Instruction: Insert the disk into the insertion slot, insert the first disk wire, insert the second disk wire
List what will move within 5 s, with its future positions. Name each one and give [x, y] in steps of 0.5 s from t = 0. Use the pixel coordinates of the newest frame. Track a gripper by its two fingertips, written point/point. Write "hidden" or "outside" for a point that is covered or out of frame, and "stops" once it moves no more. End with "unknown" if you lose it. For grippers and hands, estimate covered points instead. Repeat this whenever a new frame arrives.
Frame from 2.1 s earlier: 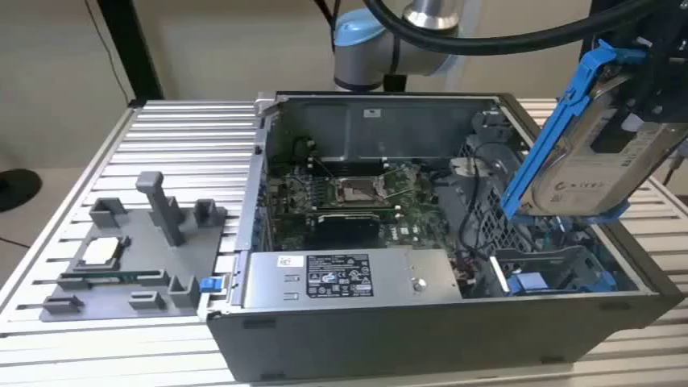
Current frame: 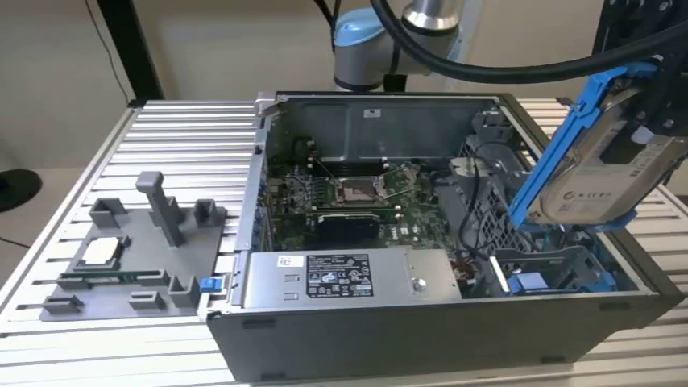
hard disk in blue caddy: [618, 149] [622, 152] [624, 158] [626, 164] [621, 171] [616, 177] [613, 182] [613, 182] [612, 183] [610, 187] [607, 191]
gripper: [605, 148]/[605, 148] [609, 152]/[609, 152] [611, 156]/[611, 156] [612, 163]/[612, 163] [610, 170]/[610, 170] [606, 177]/[606, 177] [603, 181]/[603, 181] [603, 181]/[603, 181] [602, 181]/[602, 181] [601, 184]/[601, 184] [599, 189]/[599, 189]

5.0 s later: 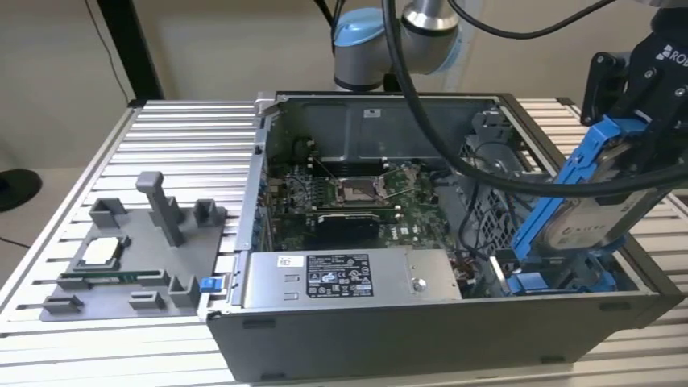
hard disk in blue caddy: [607, 191] [605, 194] [603, 197] [600, 199] [598, 202] [593, 207] [589, 210] [586, 213] [583, 217] [578, 221] [574, 226]
gripper: [599, 189]/[599, 189] [597, 193]/[597, 193] [596, 196]/[596, 196] [592, 197]/[592, 197] [589, 200]/[589, 200] [586, 204]/[586, 204] [582, 207]/[582, 207] [578, 210]/[578, 210] [575, 212]/[575, 212] [570, 217]/[570, 217] [566, 223]/[566, 223]

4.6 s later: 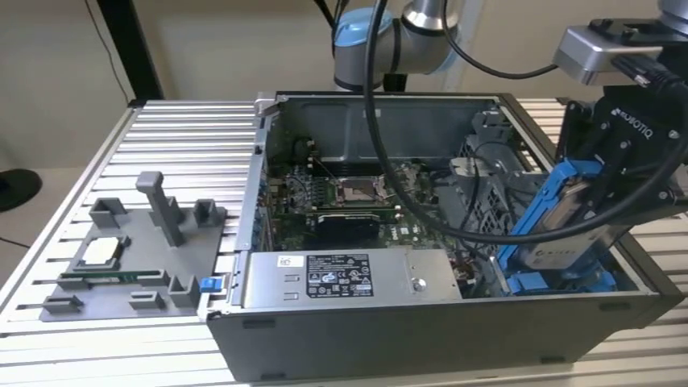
hard disk in blue caddy: [577, 221] [573, 227] [568, 232] [564, 236] [563, 238] [563, 238] [563, 238] [563, 238] [558, 246] [530, 283] [525, 290]
gripper: [569, 218]/[569, 218] [565, 224]/[565, 224] [561, 230]/[561, 230] [557, 235]/[557, 235] [557, 235]/[557, 235] [557, 235]/[557, 235] [557, 235]/[557, 235] [557, 235]/[557, 235] [545, 203]/[582, 258] stops

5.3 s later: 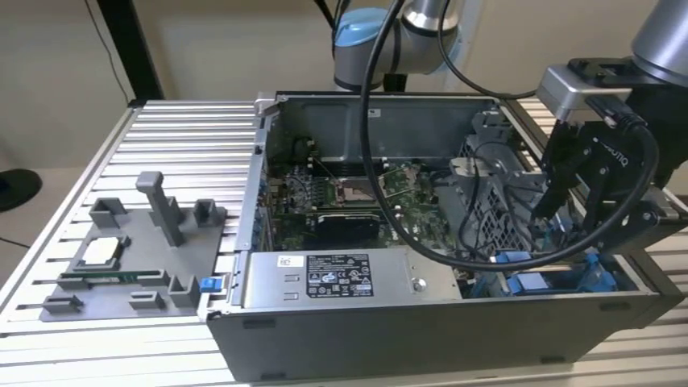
gripper: [543, 198]/[586, 262] [546, 193]/[590, 257] [551, 183]/[597, 248] [554, 177]/[601, 241] [554, 173]/[601, 236] [553, 169]/[598, 230] [550, 169]/[594, 228] [549, 170]/[592, 228] [548, 170]/[593, 228] stops

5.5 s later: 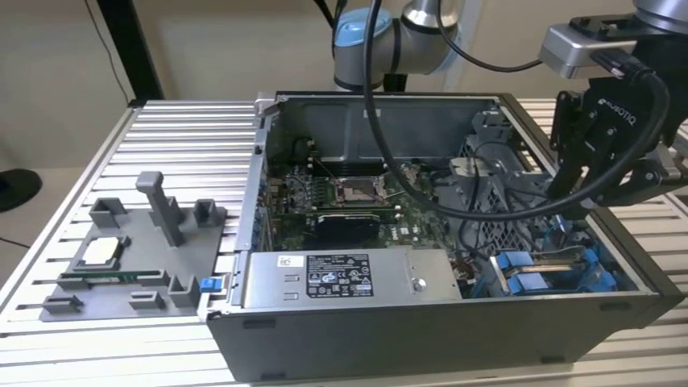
gripper: [550, 168]/[597, 227] [550, 170]/[597, 229] [549, 171]/[595, 229] [547, 169]/[593, 227] [546, 168]/[592, 226] [559, 199]/[565, 206] [561, 203]/[561, 203] [561, 203]/[561, 203] [561, 203]/[561, 203] [562, 204]/[562, 204] [547, 168]/[592, 227]

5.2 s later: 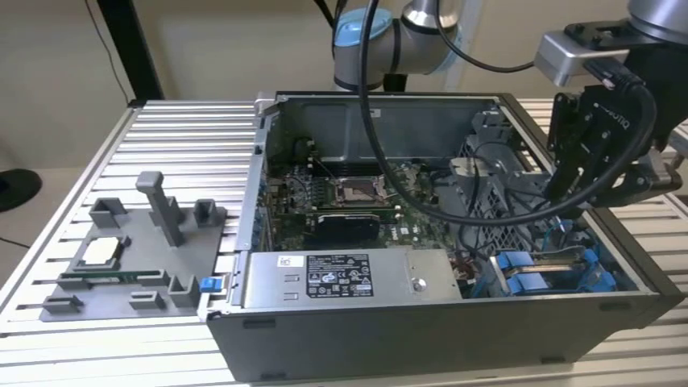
gripper: [547, 168]/[592, 227] [546, 167]/[590, 227] [547, 167]/[590, 227] [547, 168]/[591, 229] [547, 169]/[590, 229] [547, 169]/[590, 229] [546, 168]/[589, 229] [546, 168]/[589, 229] [558, 200]/[564, 208] [562, 206]/[562, 206] [573, 209]/[573, 209]

